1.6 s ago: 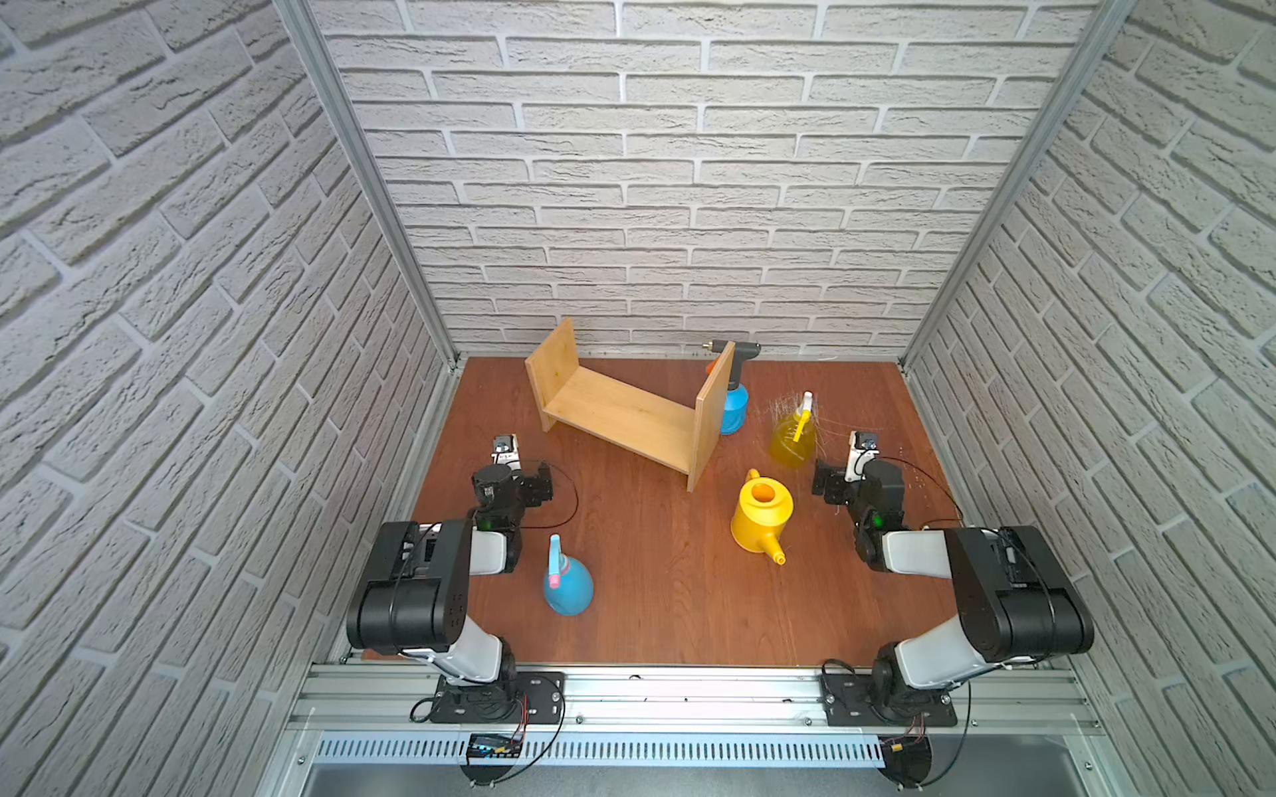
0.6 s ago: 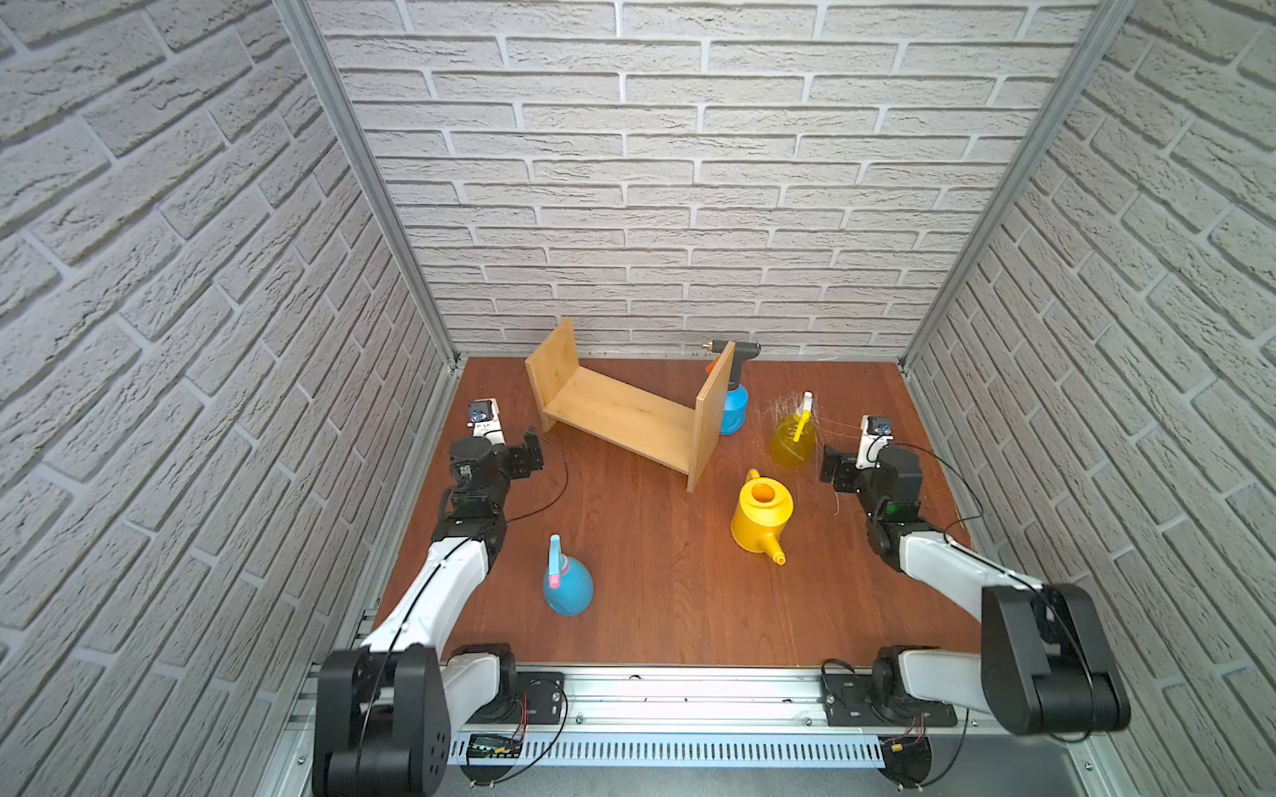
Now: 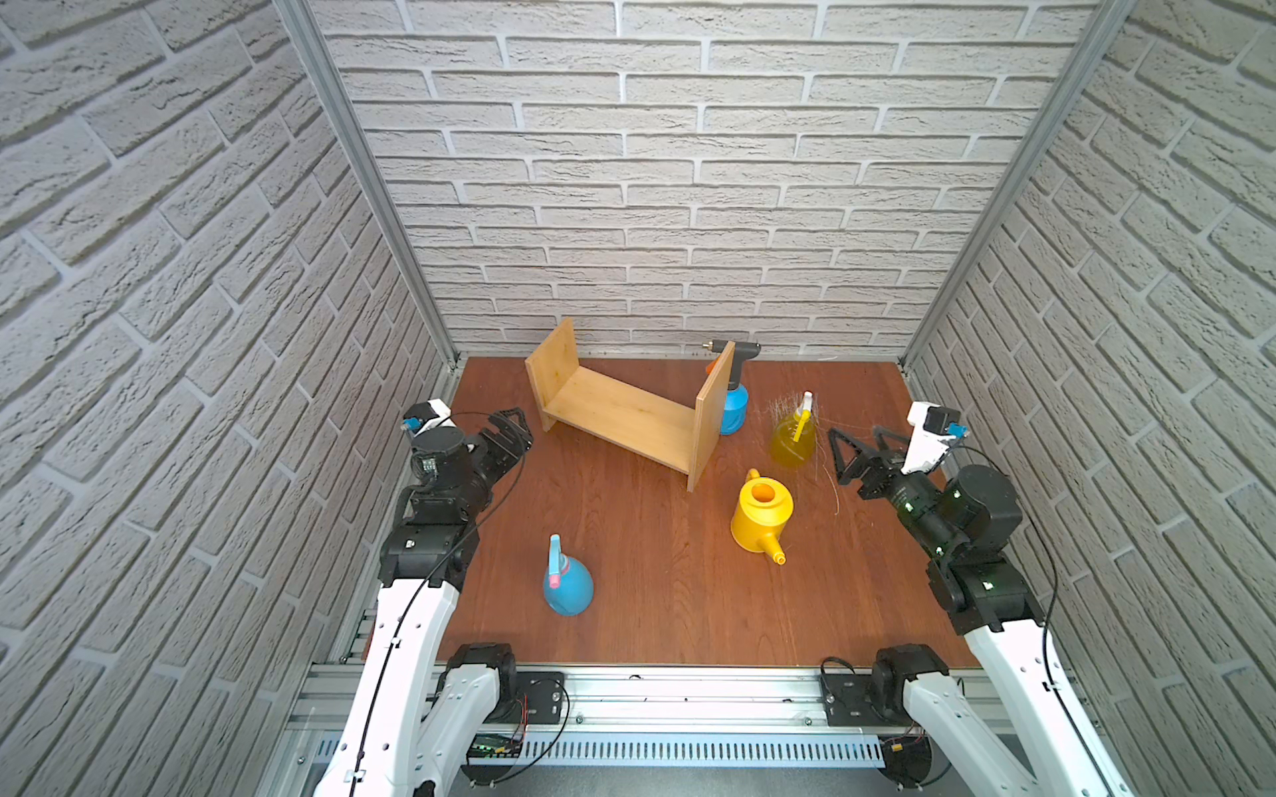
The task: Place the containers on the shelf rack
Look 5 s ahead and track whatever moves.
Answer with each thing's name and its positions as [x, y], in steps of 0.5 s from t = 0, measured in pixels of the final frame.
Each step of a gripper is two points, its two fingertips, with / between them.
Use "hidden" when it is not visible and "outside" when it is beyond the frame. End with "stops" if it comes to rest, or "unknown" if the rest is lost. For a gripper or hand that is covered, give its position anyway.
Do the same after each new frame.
light blue spray bottle with pink collar: [566, 580] [566, 580] [566, 580] [566, 580] [566, 580] [580, 568] [628, 548] [650, 562] [647, 568] [646, 569] [636, 563]
robot's left gripper: [485, 447]/[521, 412] [508, 439]/[536, 400] [459, 481]/[485, 436] [433, 514]/[460, 468] [425, 521]/[454, 476] [426, 519]/[460, 476] [532, 471]/[569, 456] [622, 498]/[654, 538] [664, 506]/[679, 538] [677, 515]/[683, 535] [682, 520]/[685, 534]
robot's right gripper: [829, 431]/[872, 429] [657, 526]/[687, 492] [568, 576]/[609, 538] [535, 579]/[579, 548] [558, 576]/[578, 560] [585, 564]/[592, 555] [666, 514]/[670, 506] [694, 527]/[694, 517] [694, 538]/[693, 528] [696, 528]/[694, 518] [697, 532]/[693, 515]

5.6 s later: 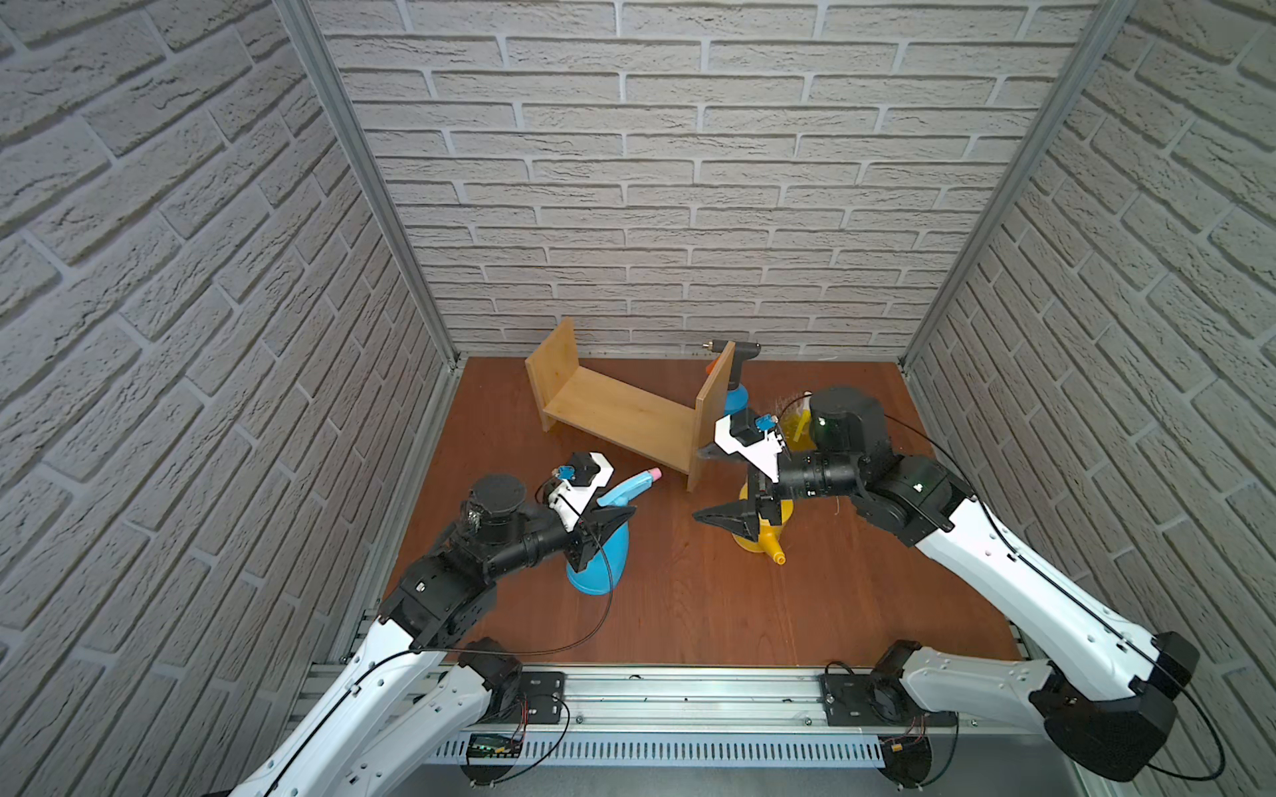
light blue spray bottle with pink collar: [602, 544] [578, 512] [581, 497] [586, 482] [580, 465] [570, 425] [567, 372] [580, 361] stops
robot's left gripper: [622, 494]/[634, 510] [579, 465]/[597, 475] [574, 455]/[592, 463] [582, 438]/[600, 445] [575, 424]/[593, 430] [573, 394]/[590, 399] [567, 328]/[581, 333] [583, 322]/[595, 328] [581, 325]/[600, 335] [566, 323]/[605, 343] [549, 344]/[598, 368]
robot's right gripper: [695, 514]/[701, 454] [654, 378]/[687, 341] [640, 343]/[676, 314] [647, 330]/[685, 315] [653, 329]/[695, 311] [655, 368]/[696, 338] [667, 373]/[711, 342] [673, 374]/[718, 341] [675, 365]/[720, 332] [675, 368]/[719, 335] [693, 401]/[736, 367]

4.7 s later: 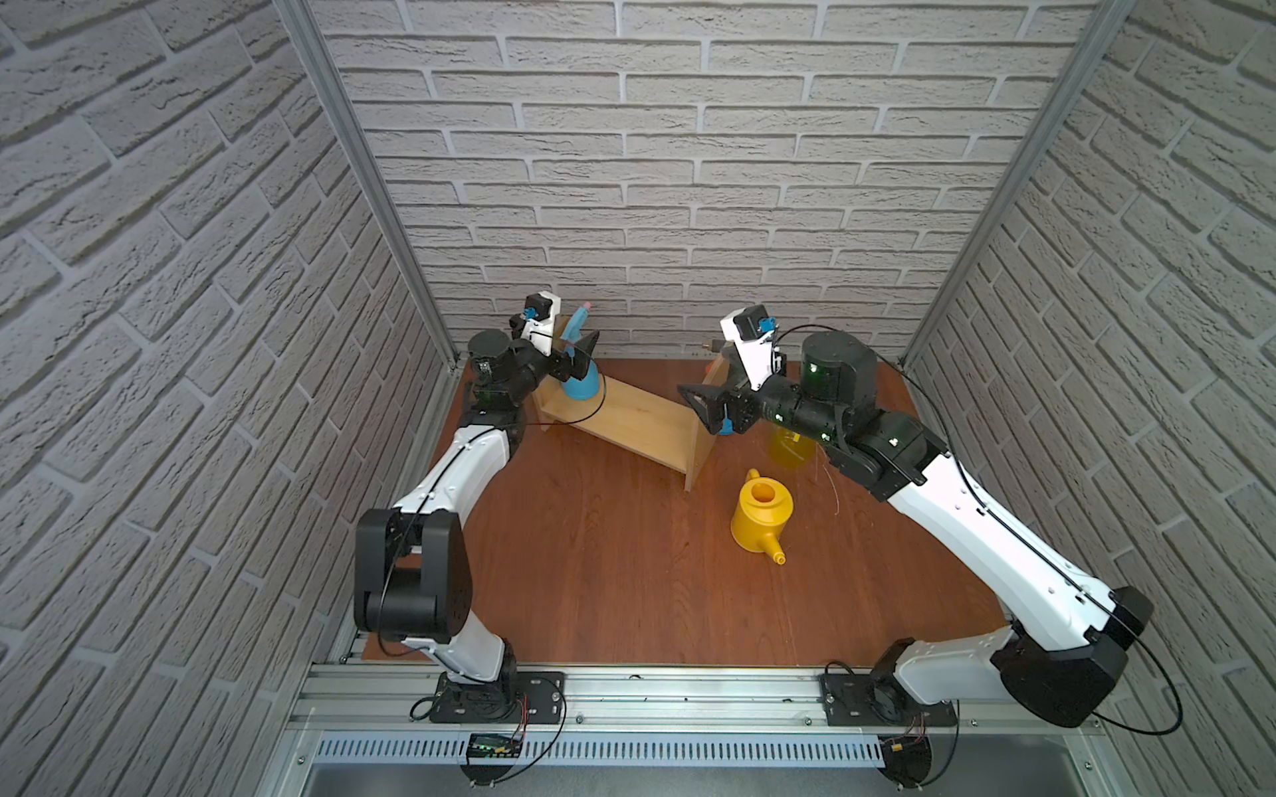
yellow watering can: [762, 516] [762, 516] [762, 516] [762, 516] [762, 516] [762, 516] [759, 513] [754, 508] [749, 502] [751, 509] [729, 542]
robot's left gripper: [555, 312]/[599, 334] [566, 381]/[617, 408] [629, 471]/[674, 509] [599, 485]/[645, 513] [611, 456]/[660, 474] [616, 453]/[662, 460] [610, 451]/[656, 456] [604, 452]/[650, 459] [598, 454]/[644, 461] [590, 461]/[636, 469] [612, 484]/[654, 512]
robot's right gripper: [682, 385]/[725, 352] [699, 399]/[741, 366] [675, 386]/[717, 361] [684, 425]/[728, 398] [745, 467]/[796, 452] [763, 515]/[811, 526] [767, 501]/[803, 514] [750, 483]/[783, 494] [746, 474]/[782, 489] [752, 485]/[776, 491] [743, 522]/[760, 518]

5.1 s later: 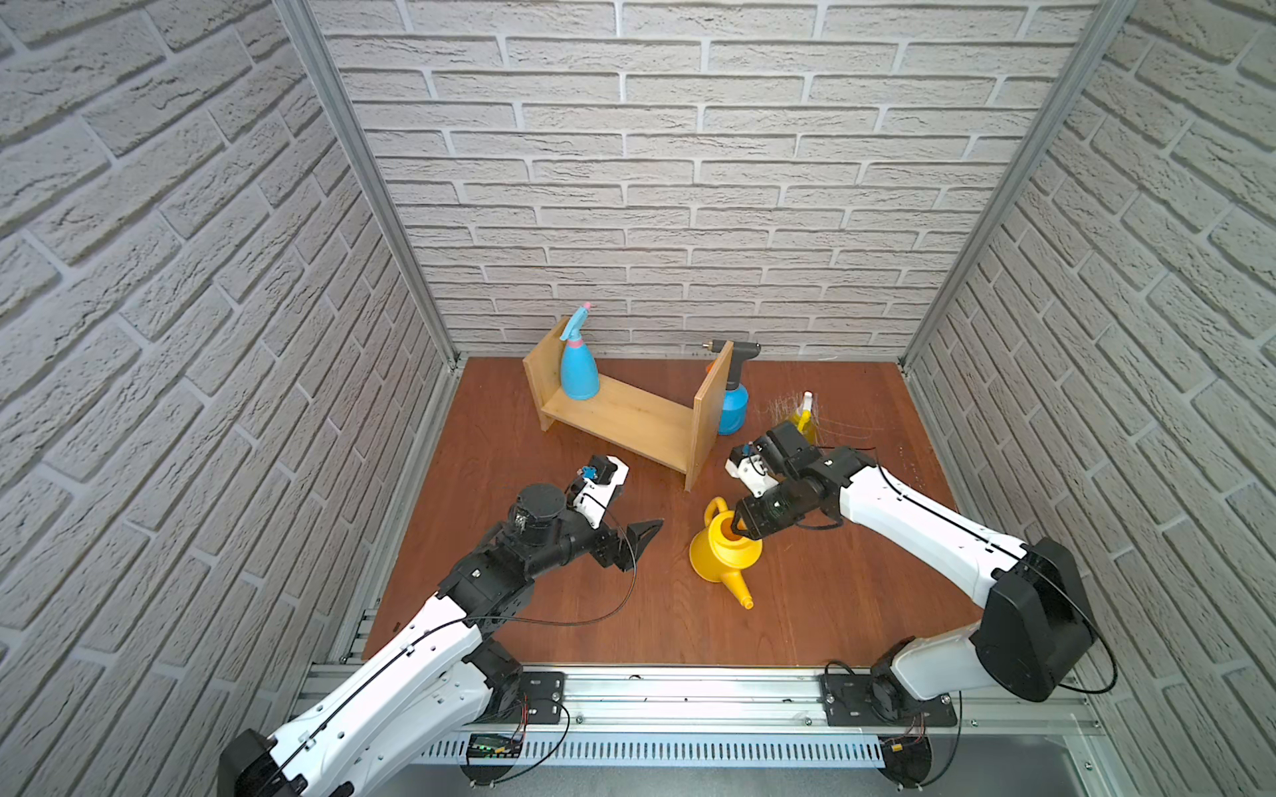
yellow watering can: [724, 550] [714, 592] [714, 592] [714, 592] [717, 594] [723, 598] [722, 595] [720, 541] [636, 352] [638, 369] [647, 383]
robot's left gripper: [622, 490]/[660, 523] [640, 522]/[662, 572] [656, 545]/[664, 593] [674, 530]/[673, 570] [695, 549]/[686, 584] [697, 570]/[691, 593] [685, 577]/[682, 588] [678, 539]/[680, 552] [599, 390]/[611, 394] [613, 397]/[623, 398] [624, 406]/[633, 408]
robot's right gripper: [733, 531]/[749, 524] [708, 569]/[716, 551] [712, 564]/[724, 532] [764, 568]/[794, 554] [768, 577]/[786, 577] [749, 560]/[767, 560] [763, 531]/[781, 531] [804, 467]/[826, 469] [804, 447]/[826, 449] [798, 455]/[820, 457] [795, 456]/[817, 458]

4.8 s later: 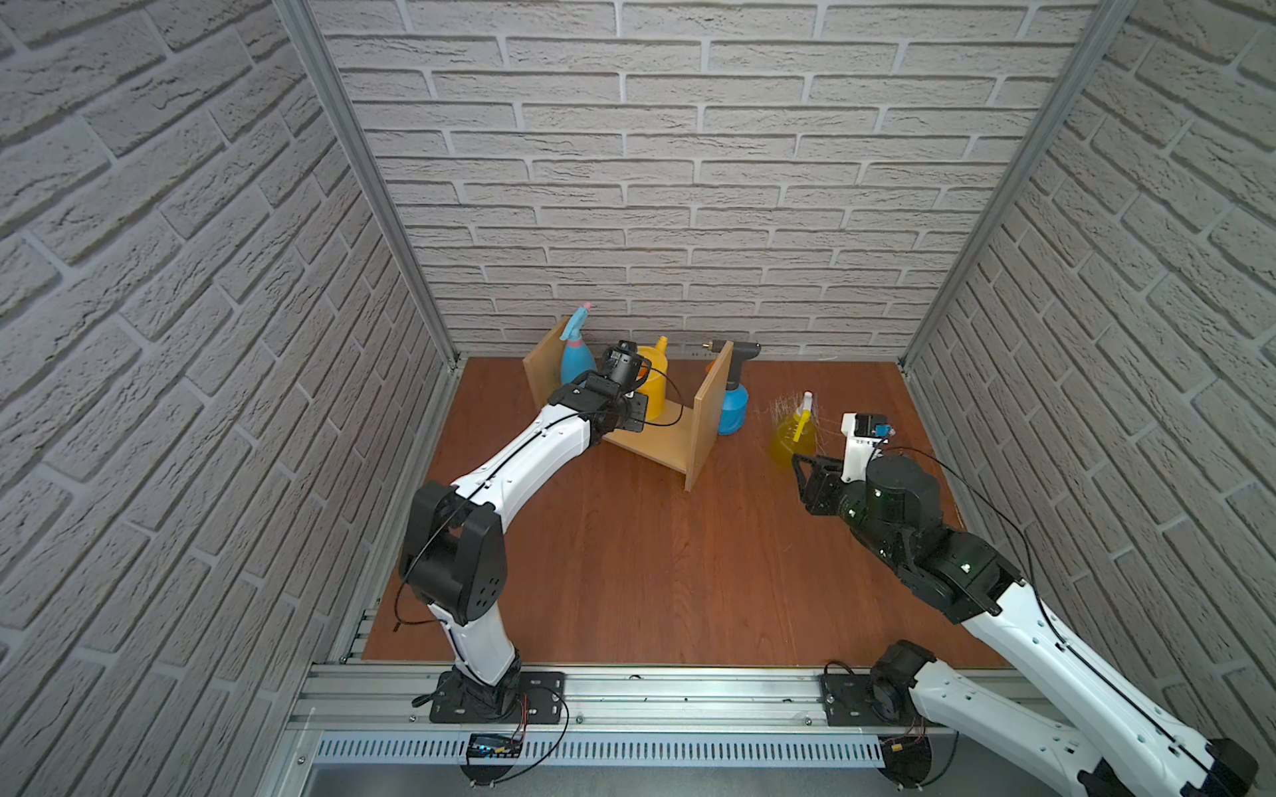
translucent yellow spray bottle: [795, 434] [795, 434] [795, 434] [795, 434] [795, 434] [795, 434] [795, 434] [795, 434] [804, 451] [776, 512] [723, 575]
robot's left gripper: [621, 404]/[630, 406] [631, 404]/[640, 405] [627, 402]/[651, 405] [602, 377]/[651, 385] [619, 455]/[656, 455] [599, 464]/[640, 455] [597, 465]/[638, 453] [593, 462]/[635, 450] [591, 457]/[635, 448] [606, 449]/[648, 472] [683, 504]/[693, 565]
robot's right gripper: [795, 456]/[817, 458] [796, 457]/[818, 459] [799, 461]/[824, 462] [803, 450]/[832, 452] [817, 417]/[849, 430] [804, 396]/[838, 412] [796, 403]/[825, 412] [797, 409]/[816, 413] [806, 414]/[816, 415] [809, 482]/[817, 479] [762, 559]/[763, 548]

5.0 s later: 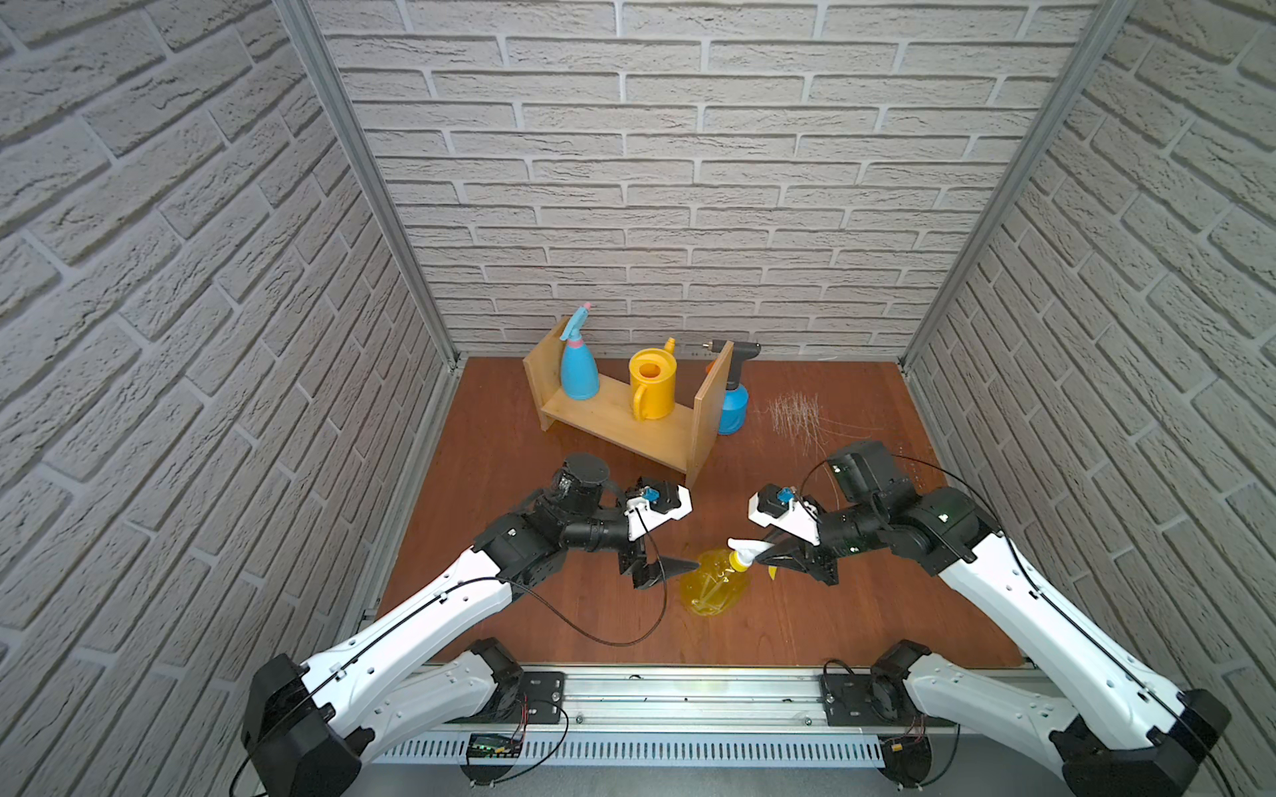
translucent yellow spray bottle: [720, 578] [706, 580] [704, 578] [693, 572] [654, 514] [624, 437] [599, 393] [598, 388] [606, 395] stops
robot's left gripper: [686, 506]/[696, 566] [717, 527]/[722, 569] [729, 542]/[730, 558] [726, 546]/[726, 557] [653, 489]/[658, 499] [597, 389]/[607, 394] [573, 349]/[583, 350] [577, 348]/[586, 349] [590, 361]/[598, 363] [594, 357]/[601, 359] [583, 356]/[612, 362]
robot's right gripper: [759, 560]/[760, 549] [742, 563]/[741, 552] [742, 563]/[741, 551] [743, 571]/[741, 531] [741, 517]/[759, 464] [744, 431]/[781, 414] [754, 431]/[794, 420] [757, 432]/[798, 421] [754, 428]/[796, 419] [755, 420]/[797, 412] [755, 418]/[797, 410]

